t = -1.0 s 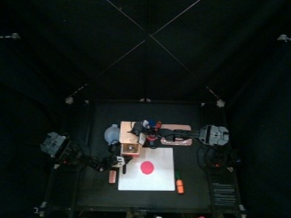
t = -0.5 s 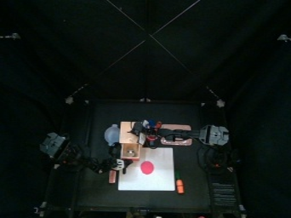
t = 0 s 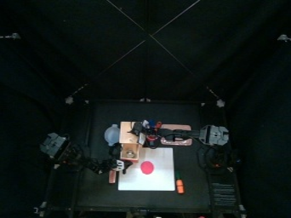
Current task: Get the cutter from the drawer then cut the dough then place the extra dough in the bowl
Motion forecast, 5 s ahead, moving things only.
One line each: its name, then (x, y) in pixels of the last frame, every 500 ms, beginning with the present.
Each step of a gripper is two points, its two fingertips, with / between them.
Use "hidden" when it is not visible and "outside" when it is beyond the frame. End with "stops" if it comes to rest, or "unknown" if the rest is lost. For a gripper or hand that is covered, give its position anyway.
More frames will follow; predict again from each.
robot's left gripper: (127, 162)/(132, 163) (127, 162)/(132, 163) (121, 167)/(125, 170) (124, 167)/(122, 175) (120, 157)/(117, 167) (116, 149)/(114, 158) (116, 149)/(114, 159) (116, 149)/(114, 158) (116, 148)/(115, 157) stops
robot's right gripper: (132, 133)/(132, 133) (132, 133)/(132, 133) (132, 133)/(132, 133) (131, 135)/(131, 134) (130, 146)/(130, 146) (130, 153)/(131, 145) (129, 156)/(130, 147) (129, 156)/(130, 148) (128, 157)/(129, 149) (127, 155)/(128, 150) (127, 153)/(127, 149)

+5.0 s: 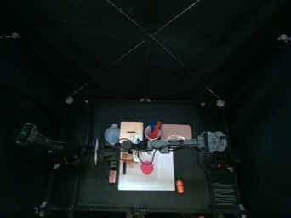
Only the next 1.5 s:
metal cookie cutter: (130, 153) (141, 151) (157, 155) (164, 159)
robot's left gripper: (115, 146)/(115, 155) (115, 145)/(115, 154) (115, 136)/(117, 144) (118, 120)/(122, 127)
robot's right gripper: (127, 154)/(127, 149) (142, 152)/(142, 147) (160, 158)/(160, 154) (163, 162)/(164, 154)

